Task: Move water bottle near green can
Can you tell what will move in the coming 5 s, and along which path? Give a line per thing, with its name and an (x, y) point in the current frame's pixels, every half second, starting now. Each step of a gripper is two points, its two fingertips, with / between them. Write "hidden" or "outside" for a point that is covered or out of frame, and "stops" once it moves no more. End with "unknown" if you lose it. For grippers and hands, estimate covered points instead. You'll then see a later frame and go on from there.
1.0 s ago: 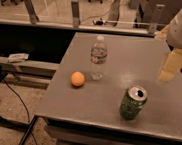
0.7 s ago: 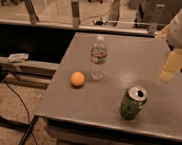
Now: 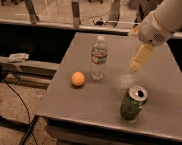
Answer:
clear plastic water bottle: (98, 59) (98, 59) (98, 59) (98, 59) (98, 59) (98, 59) (98, 56) (112, 49) (117, 46) (124, 54) (131, 63)
robot gripper: (128, 34)/(131, 72) (112, 33)/(114, 67) (105, 32)/(108, 64) (102, 34)/(103, 62) (98, 41)/(98, 60) (96, 45)/(95, 58) (95, 44)/(95, 56) (110, 35)/(109, 47) (115, 32)/(114, 44) (124, 39)/(123, 51) (135, 47)/(131, 61)

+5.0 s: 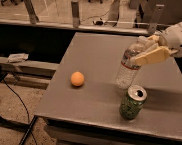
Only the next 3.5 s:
clear plastic water bottle: (131, 63) (129, 69) (124, 73) (122, 79) (122, 81) stops
robot gripper: (135, 47)/(131, 61) (132, 52)/(129, 68) (127, 56)/(124, 73) (122, 58)/(126, 83) (120, 54)/(135, 95) (133, 47)/(147, 90) (146, 41)/(160, 84) (154, 37)/(168, 80)

